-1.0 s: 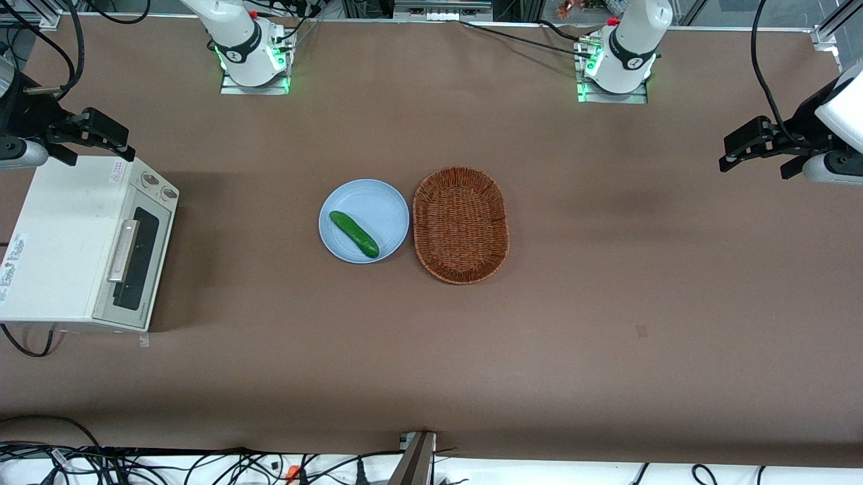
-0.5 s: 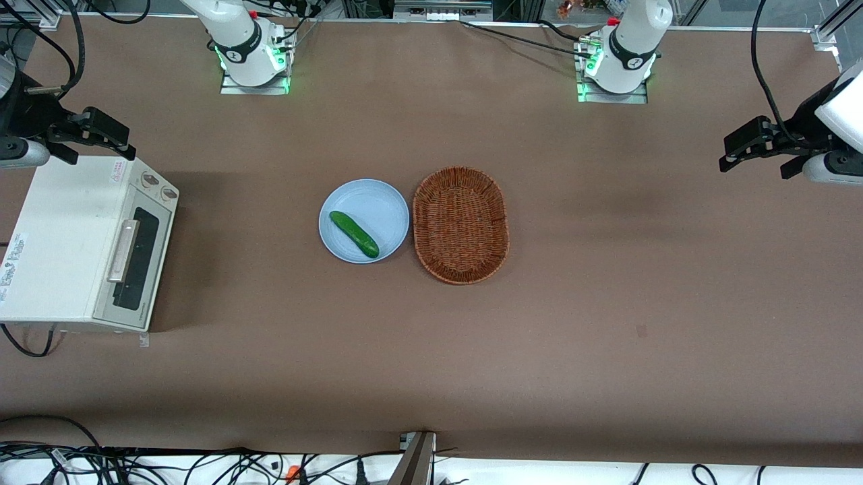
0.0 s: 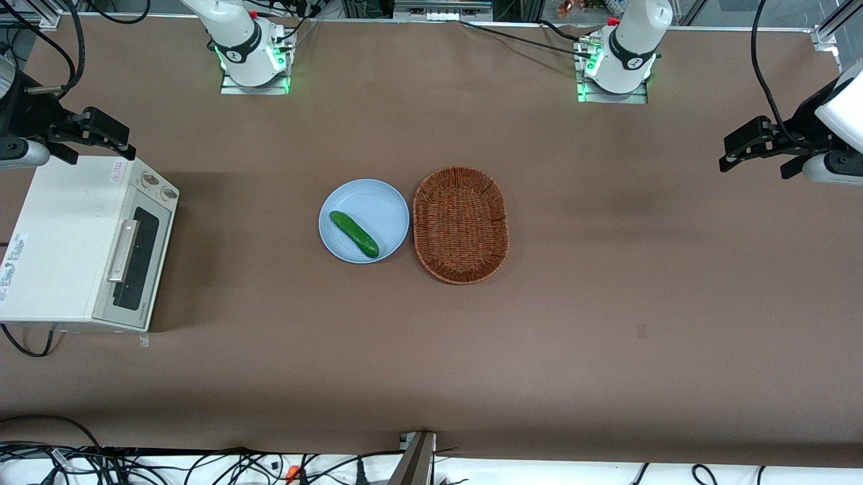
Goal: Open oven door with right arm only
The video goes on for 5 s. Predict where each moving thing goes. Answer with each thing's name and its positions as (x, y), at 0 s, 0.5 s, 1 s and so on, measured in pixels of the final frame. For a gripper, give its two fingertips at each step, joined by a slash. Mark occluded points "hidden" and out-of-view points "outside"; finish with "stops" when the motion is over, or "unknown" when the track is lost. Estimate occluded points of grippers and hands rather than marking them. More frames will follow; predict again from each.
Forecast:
toaster oven door: (136, 261) (136, 261) (136, 261) (136, 261) (136, 261) (136, 261) (136, 261) (136, 261) (139, 261) (172, 263) (189, 267)
gripper: (79, 160)/(131, 156) (80, 159)/(132, 155) (81, 159)/(133, 155) (76, 160)/(130, 156) (98, 201)/(137, 197) (111, 238)/(119, 237) (121, 255)/(125, 255) (122, 258)/(125, 258) (127, 259)/(129, 259) (191, 270)/(193, 270) (212, 288)/(228, 292)

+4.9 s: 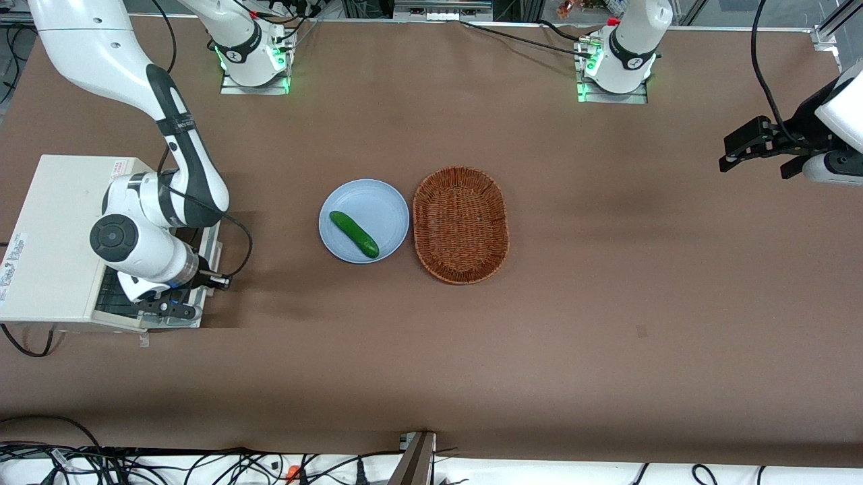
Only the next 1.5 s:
gripper: (213, 283)/(223, 286) (200, 291)/(237, 301) (157, 244)/(203, 251) (98, 178)/(151, 177)

